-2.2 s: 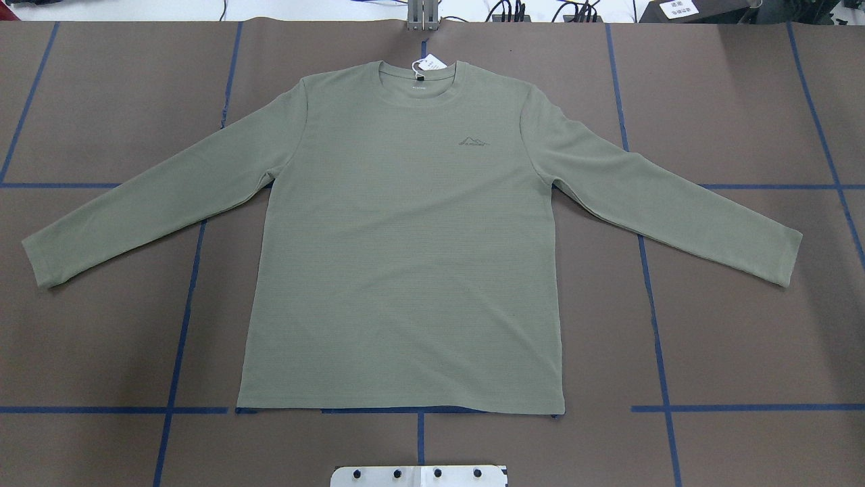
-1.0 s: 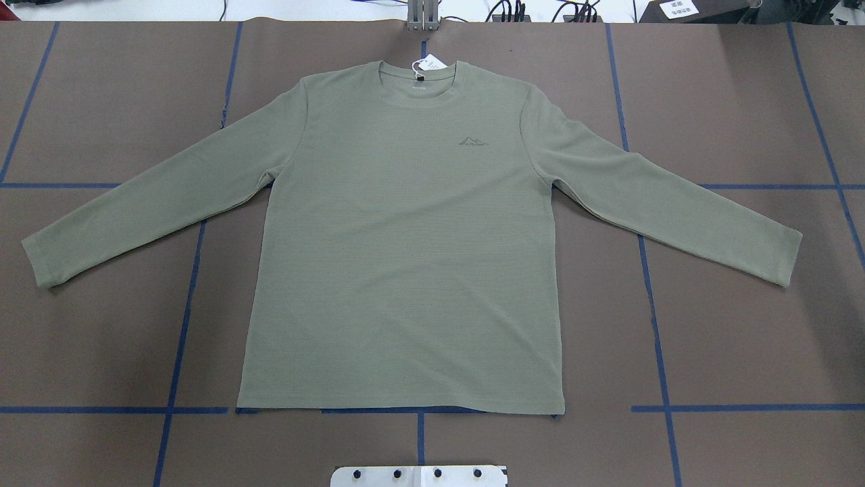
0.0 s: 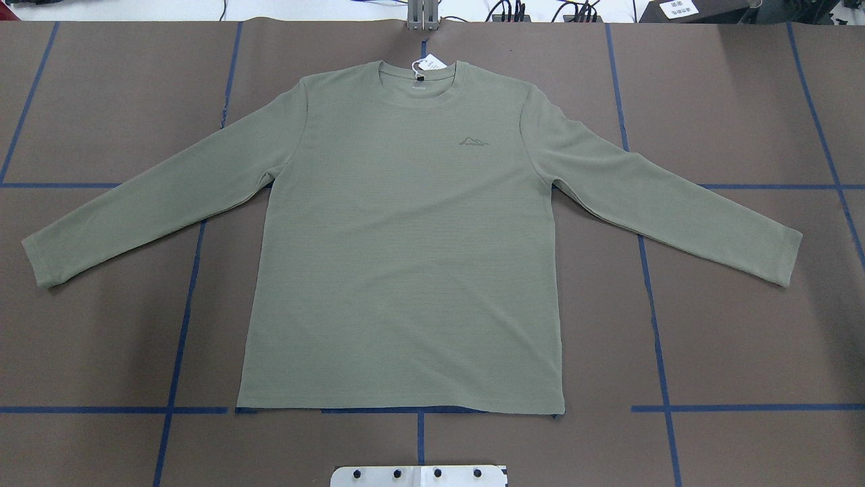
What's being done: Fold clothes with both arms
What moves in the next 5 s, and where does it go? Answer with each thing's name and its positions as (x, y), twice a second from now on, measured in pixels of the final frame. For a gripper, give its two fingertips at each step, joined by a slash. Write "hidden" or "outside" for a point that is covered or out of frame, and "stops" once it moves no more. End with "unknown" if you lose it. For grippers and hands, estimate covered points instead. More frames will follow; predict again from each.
robot's right gripper: outside (864, 188)/outside (787, 215)/(817, 219) (783, 231)/(806, 233) (776, 230)/(797, 232) (779, 232)/(800, 234) (782, 233)/(804, 234) (782, 232)/(801, 234) (791, 226)/(792, 226) (776, 193)/(777, 193) (703, 137)/(705, 138)

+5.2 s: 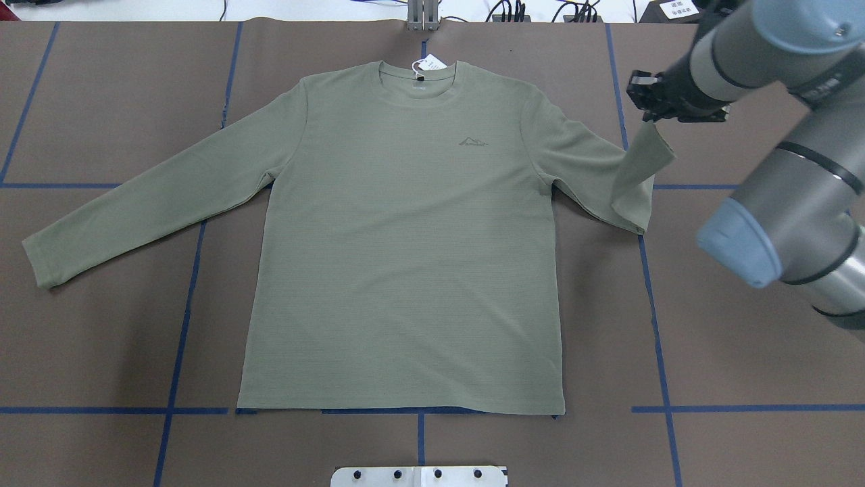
robot's left gripper: outside outside outside outside outside outside outside outside outside/(28, 244) (5, 256)/(45, 285) (10, 263)/(47, 290)
robot's right gripper: (645, 115)/(647, 116) (470, 65)/(472, 65) (368, 70)/(370, 71) (333, 83)/(334, 84) (319, 77)/(324, 81) (295, 47)/(333, 71) outside/(446, 13) (634, 9)/(696, 10) (836, 55)/outside outside outside

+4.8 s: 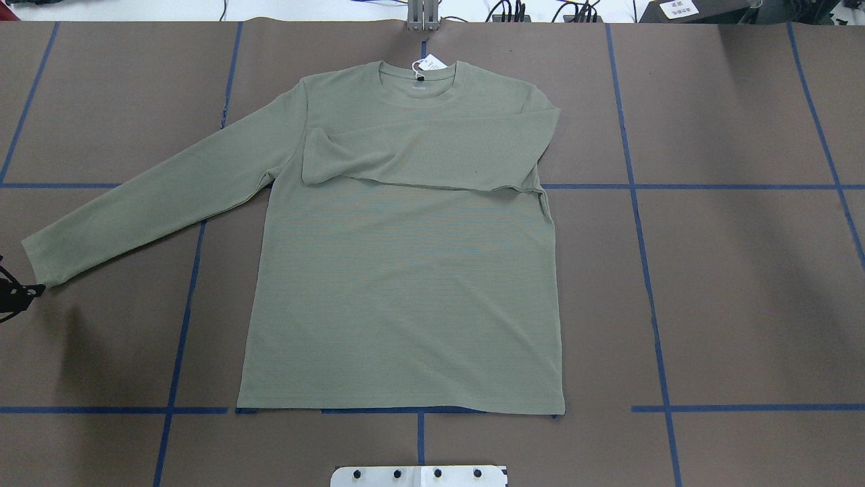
green long-sleeve shirt: (377, 235) (377, 235) (377, 235) (377, 235) (379, 235) (382, 235) (389, 236) (398, 236) (404, 239) stops
robot's left gripper: (5, 261)/(43, 289) (22, 266)/(54, 291) (28, 268)/(56, 289) (36, 270)/(55, 285) (50, 276)/(50, 276) (74, 241)/(74, 241) (119, 150)/(119, 150) (241, 77)/(242, 77) (438, 88)/(439, 88) (512, 160)/(513, 160) (509, 172)/(539, 173)

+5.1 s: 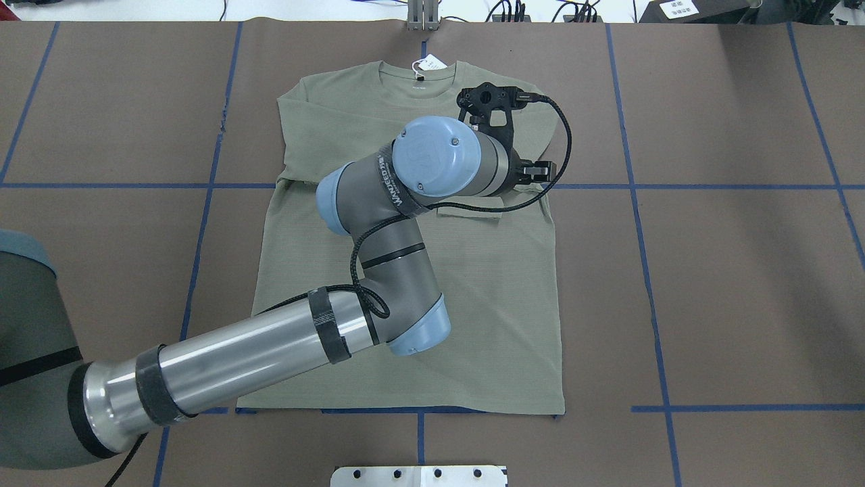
robot's left gripper: (501, 172)/(538, 174) (382, 156)/(433, 168) (274, 129)/(323, 150) (201, 129)/(248, 157) (176, 135)/(220, 162) stops
robot's right gripper: outside outside (699, 96)/(752, 90) (558, 130)/(615, 124) (462, 157)/(514, 149) (430, 178)/(471, 169) (430, 199)/(456, 192) (432, 205)/(457, 197) (435, 209)/(456, 203) (438, 211)/(457, 206) (444, 205)/(445, 205)

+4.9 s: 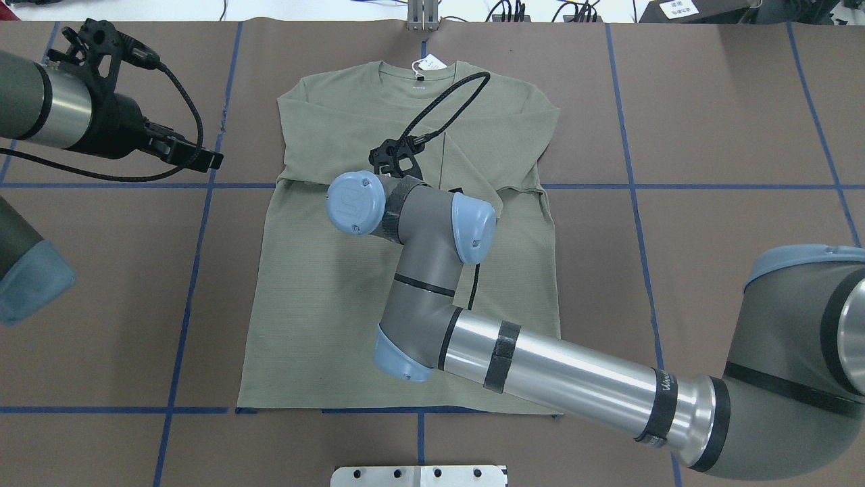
robot's left gripper: (174, 137)/(219, 161) (174, 137)/(220, 161) (175, 137)/(220, 161) (175, 137)/(220, 161) (177, 138)/(222, 162) (184, 145)/(232, 161) (190, 219)/(239, 226) (209, 317)/(254, 307) (225, 365)/(258, 351) (230, 383)/(263, 370) (241, 386)/(275, 373)
robot's right gripper: (445, 207)/(445, 206) (463, 176)/(464, 176) (525, 141)/(526, 141) (537, 132)/(543, 129) (502, 132)/(539, 119) (500, 158)/(553, 158) (537, 253)/(592, 265) (547, 313)/(593, 335) (548, 320)/(591, 344) stops

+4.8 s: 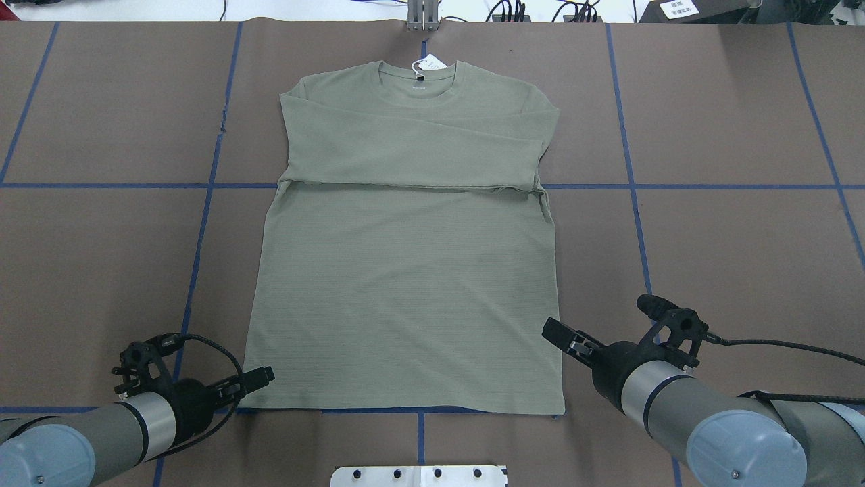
robot's left gripper: (238, 385)/(271, 372) (242, 390)/(275, 378) (239, 393)/(274, 382) (241, 394)/(273, 384) (253, 391)/(267, 386) (260, 387)/(262, 387) (267, 385)/(269, 384) (278, 381)/(280, 380) stops
robot's right gripper: (547, 323)/(591, 347) (546, 323)/(590, 347) (546, 324)/(590, 347) (546, 324)/(589, 347) (545, 324)/(588, 347) (543, 327)/(588, 350) (536, 341)/(574, 369) (537, 364)/(574, 390) (535, 380)/(570, 403) (533, 391)/(569, 413) (536, 393)/(569, 412)

